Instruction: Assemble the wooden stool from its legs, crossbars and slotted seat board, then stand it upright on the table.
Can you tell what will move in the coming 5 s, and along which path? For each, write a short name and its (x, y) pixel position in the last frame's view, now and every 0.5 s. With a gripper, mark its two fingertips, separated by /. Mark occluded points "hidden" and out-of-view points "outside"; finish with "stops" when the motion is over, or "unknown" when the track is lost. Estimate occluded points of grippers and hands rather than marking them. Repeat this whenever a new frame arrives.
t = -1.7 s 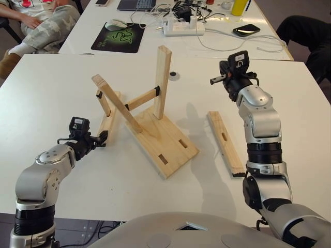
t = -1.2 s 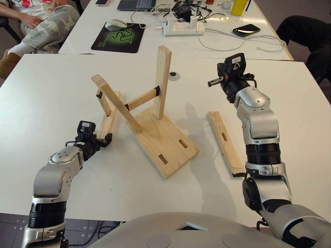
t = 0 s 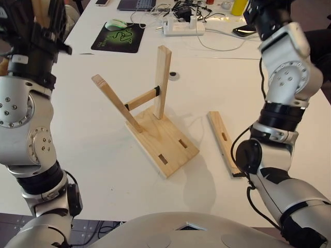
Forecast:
wooden leg with attached crossbar: (41, 6) (102, 3) (117, 4) (124, 5) (131, 5) (157, 3) (198, 63) (203, 103) (204, 111) (200, 107) (202, 116)
left gripper: (29, 0)/(59, 0) (96, 0)/(129, 0) (108, 0)/(141, 0) (110, 0)/(146, 6) (112, 0)/(151, 12) (97, 0)/(142, 21) (45, 0)/(95, 3) (41, 0)/(91, 3) (52, 0)/(101, 0) (61, 0)/(107, 0) (62, 0)/(109, 0)
right gripper: (246, 0)/(266, 0) outside outside outside outside outside (201, 37)/(219, 34) (202, 88)/(220, 86) (204, 97)/(221, 96) (199, 93)/(216, 92) (200, 106)/(217, 105)

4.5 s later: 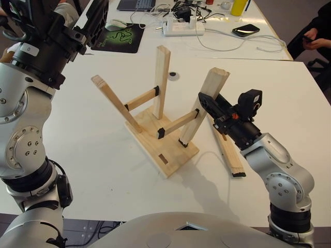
wooden seat board with two legs and crossbar: (152, 121) (153, 120) (154, 120) (155, 120) (158, 118) (159, 115) (160, 113) (161, 111) stops
wooden leg with attached crossbar: (200, 107) (202, 116) (202, 117) (202, 119) (205, 120) (206, 115) (209, 111) (211, 107) stops
left gripper: (61, 0)/(107, 0) (62, 0)/(109, 0) (64, 0)/(110, 0) (65, 0)/(112, 0) (66, 0)/(113, 0) (66, 0)/(113, 0) (66, 0)/(113, 0) (65, 0)/(113, 0) (64, 0)/(111, 0) (52, 0)/(99, 0) (52, 0)/(99, 0)
right gripper: (199, 93)/(216, 92) (200, 106)/(217, 105) (199, 108)/(217, 107) (199, 110)/(216, 109) (201, 112)/(219, 112) (203, 107)/(221, 105) (207, 97)/(227, 95) (211, 87)/(232, 85) (239, 17)/(255, 13) (243, 0)/(256, 0) (231, 0)/(241, 0)

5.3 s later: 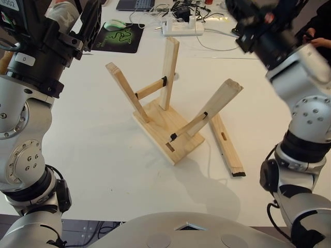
slotted wooden leg: (226, 144) (226, 144) (226, 144) (226, 144) (225, 140) (224, 136) (223, 132) (224, 130) (224, 130) (222, 129) (219, 127)
left gripper: (52, 0)/(99, 0) (52, 0)/(99, 0) (43, 0)/(92, 0) (27, 0)/(77, 5) (24, 0)/(75, 6) (26, 0)/(76, 7) (27, 0)/(78, 7) (27, 0)/(77, 5) (27, 0)/(77, 5) (24, 3)/(74, 9) (19, 8)/(69, 15)
right gripper: (223, 0)/(232, 0) (215, 37)/(223, 35) (251, 9)/(258, 9) (227, 105)/(236, 96) (218, 130)/(226, 120) (217, 129)/(225, 120) (216, 128)/(223, 120) (212, 125)/(220, 117) (215, 124)/(224, 117) (214, 125)/(224, 117) (210, 124)/(218, 115)

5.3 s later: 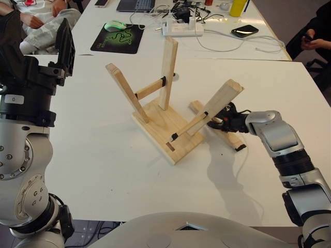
slotted wooden leg: (217, 126) (218, 125) (223, 91) (231, 28) (223, 5) (201, 10) (178, 17) (166, 20) (169, 20) (166, 20) (150, 14)
left gripper: (16, 11)/(66, 19) (34, 0)/(83, 1) (33, 0)/(83, 1) (56, 0)/(100, 0) (86, 0)/(121, 0) (103, 0)/(131, 0) (108, 0)/(133, 0) (110, 0)/(133, 0) (109, 0)/(132, 0) (104, 0)/(126, 0) (96, 0)/(119, 0)
right gripper: (207, 123)/(214, 114) (209, 122)/(217, 115) (216, 90)/(223, 84) outside (198, 0)/(213, 0) (185, 2)/(201, 0) (164, 5)/(180, 0) (152, 6)/(168, 0) (151, 5)/(168, 0) (176, 2)/(193, 0) (208, 52)/(220, 49)

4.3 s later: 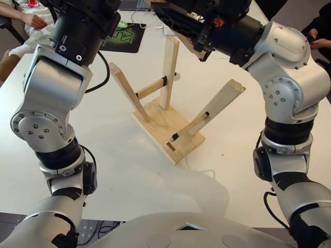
wooden seat board with two legs and crossbar: (159, 110) (159, 110) (158, 110) (154, 110) (150, 110) (149, 110) (149, 110) (148, 103) (154, 91) (154, 88) (153, 87)
wooden leg with attached crossbar: (211, 109) (211, 109) (210, 109) (196, 116) (182, 122) (179, 123) (179, 123) (174, 116) (174, 102) (170, 99) (169, 99)
slotted wooden leg: (171, 20) (159, 20) (136, 5) (117, 12) (99, 18) (103, 21) (104, 22) (104, 21) (78, 27) (95, 69) (110, 85)
left gripper: (109, 0)/(131, 0) (96, 0)/(119, 0) outside outside (32, 0)/(53, 0) (42, 0)/(62, 0) (45, 0)/(65, 0) (44, 0)/(63, 0) (31, 0)/(46, 0) (67, 53)/(80, 48) (89, 73)/(101, 66)
right gripper: (151, 4)/(168, 0) (213, 0)/(231, 0) (200, 129)/(205, 121) (203, 131)/(206, 119) (206, 132)/(208, 117) (191, 137)/(195, 113) (179, 140)/(184, 115) (172, 131)/(178, 114) (172, 117)/(177, 105) (168, 114)/(174, 102) (166, 114)/(173, 102)

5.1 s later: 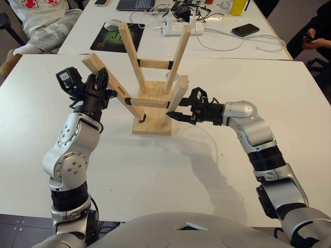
wooden seat board with two legs and crossbar: (153, 87) (153, 87) (153, 87) (154, 87) (157, 87) (161, 86) (160, 86) stops
slotted wooden leg: (113, 86) (112, 87) (114, 88) (117, 89) (121, 88) (125, 84) (123, 86) stops
left gripper: (93, 74)/(104, 68) (93, 76)/(106, 71) (97, 78)/(110, 73) (103, 81)/(115, 76) (107, 80)/(120, 76) (110, 74)/(125, 73) (107, 77)/(122, 74) (106, 78)/(121, 75) stops
right gripper: (166, 114)/(173, 102) (166, 114)/(173, 102) (166, 114)/(173, 103) (167, 114)/(173, 103) (168, 114)/(174, 103) (170, 113)/(177, 102) (170, 112)/(178, 98) (188, 44)/(199, 38) (183, 1)/(195, 0) (144, 5)/(151, 0) (133, 76)/(136, 71)

